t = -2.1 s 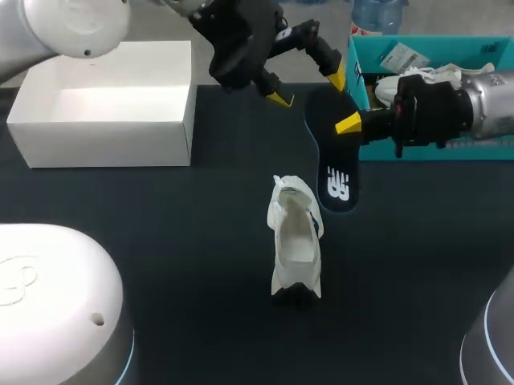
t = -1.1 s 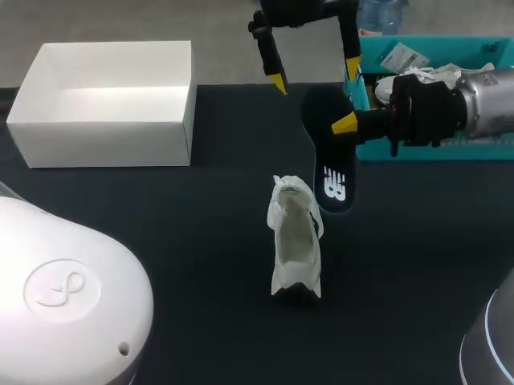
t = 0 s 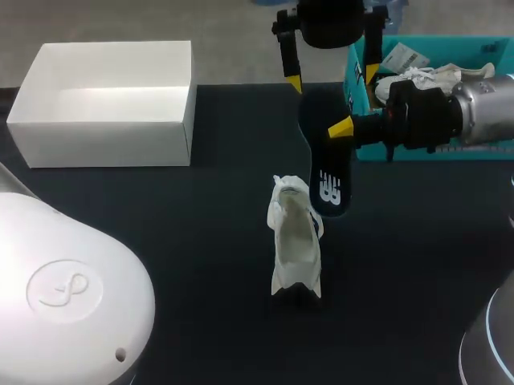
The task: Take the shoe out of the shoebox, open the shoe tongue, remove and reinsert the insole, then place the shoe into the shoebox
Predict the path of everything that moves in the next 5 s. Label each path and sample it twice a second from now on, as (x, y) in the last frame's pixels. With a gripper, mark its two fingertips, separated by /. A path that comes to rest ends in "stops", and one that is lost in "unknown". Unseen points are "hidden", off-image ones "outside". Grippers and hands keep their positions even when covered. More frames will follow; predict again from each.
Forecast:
black insole with white logo: (326, 148) (328, 149) (333, 147) (339, 143) (341, 144) (345, 140) (349, 132) (349, 129) (342, 121) (338, 122) (335, 123)
robot's left gripper: (362, 79)/(304, 88) (364, 78)/(305, 86) (372, 67)/(314, 80) (350, 49)/(297, 78) (329, 50)/(287, 90) (324, 44)/(289, 87) (308, 47)/(287, 92) (303, 54)/(288, 98) (308, 70)/(301, 107) (319, 77)/(315, 107) (318, 92)/(317, 105)
robot's right gripper: (329, 135)/(329, 137) (332, 135)/(332, 137) (335, 133)/(335, 135) (342, 130)/(342, 132) (344, 131)/(344, 133) (345, 128)/(345, 130) (352, 118)/(352, 121) (351, 116)/(351, 118) (345, 107)/(345, 110) (329, 110)/(329, 112) (331, 109)/(331, 111)

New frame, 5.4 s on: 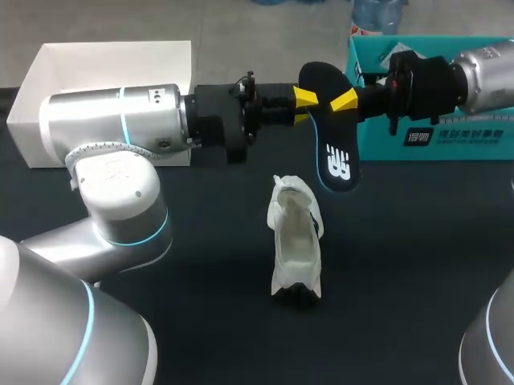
black insole with white logo: (332, 124) (329, 124) (328, 122) (321, 120) (314, 118) (311, 116) (310, 116) (310, 116) (312, 123) (310, 148) (294, 170)
robot's left gripper: (316, 100)/(315, 107) (317, 103)/(316, 111) (317, 108)/(316, 110) (307, 104)/(307, 107) (301, 103)/(301, 106) (300, 98)/(299, 101) (296, 100)/(296, 102) (296, 99)/(296, 102) (297, 101)/(296, 103) (299, 137)/(299, 140) (275, 161)/(274, 164)
robot's right gripper: (332, 109)/(332, 111) (331, 108)/(331, 110) (331, 107)/(331, 109) (346, 103)/(348, 134) (374, 106)/(379, 145) (394, 119)/(406, 155) (442, 124)/(462, 161) (466, 133)/(485, 172) stops

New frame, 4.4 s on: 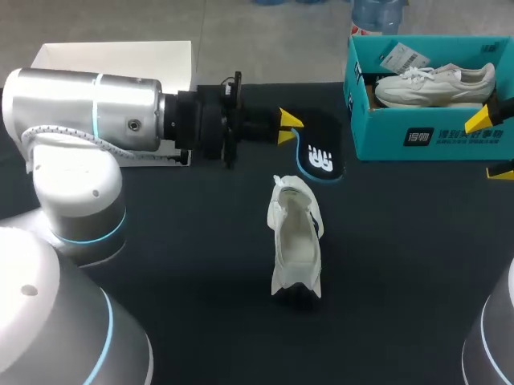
black insole with white logo: (315, 143) (292, 167) (303, 184) (321, 205) (321, 215) (318, 226) (311, 234) (306, 240) (302, 245) stops
robot's left gripper: (301, 127)/(301, 130) (278, 162)/(277, 165) (290, 184)/(289, 187) (310, 203)/(309, 206) (311, 214)/(310, 217) (304, 226)/(303, 228) (298, 236)/(297, 239) (295, 240)/(295, 242) (291, 241)/(291, 243) (295, 233)/(294, 241) (297, 237)/(294, 251)

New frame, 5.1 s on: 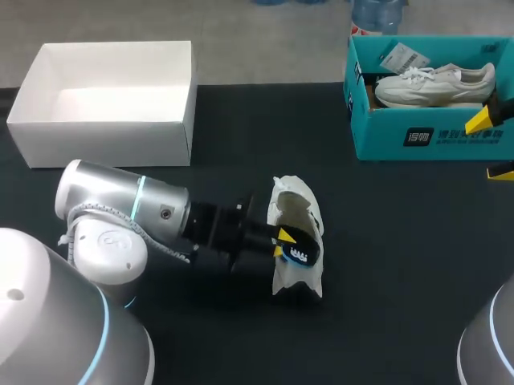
black insole with white logo: (299, 245) (301, 237) (302, 234) (300, 231) (301, 230) (300, 229) (299, 229) (303, 228) (301, 229) stops
robot's left gripper: (295, 243)/(293, 250) (295, 243)/(294, 245) (303, 232)/(301, 246) (294, 246)/(293, 249) (298, 239)/(297, 242) (303, 235)/(299, 251) (298, 250)/(297, 252) (308, 240)/(307, 243) (296, 237)/(294, 245) (290, 247)/(290, 248) (293, 239)/(292, 239)

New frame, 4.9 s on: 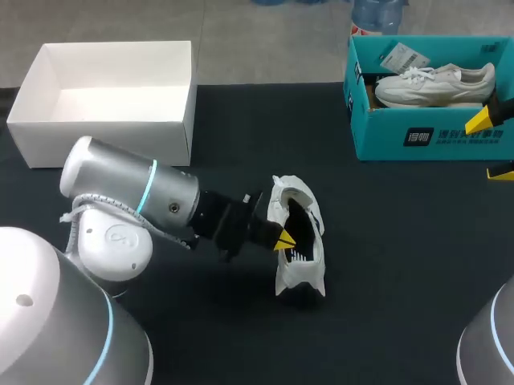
robot's left gripper: (293, 244)/(293, 244) (290, 230)/(290, 230) (293, 227)/(292, 228) (295, 231)/(294, 232) (296, 238)/(296, 238) (303, 252)/(302, 252) (297, 260)/(297, 260) (299, 264)/(299, 264) (300, 262)/(299, 262) (302, 270)/(301, 270) (304, 264)/(303, 264)

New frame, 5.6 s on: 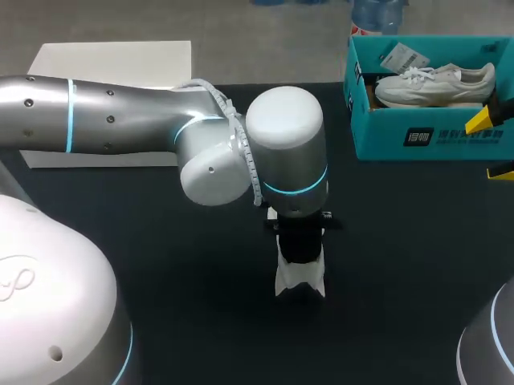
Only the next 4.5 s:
robot's left gripper: (307, 251)/(307, 251) (309, 229)/(308, 229) (304, 223)/(301, 223) (317, 222)/(283, 222) (317, 216)/(275, 215) (315, 207)/(272, 206) (296, 164)/(272, 167) (281, 182)/(280, 183) (284, 196)/(284, 196) (281, 204)/(280, 204)

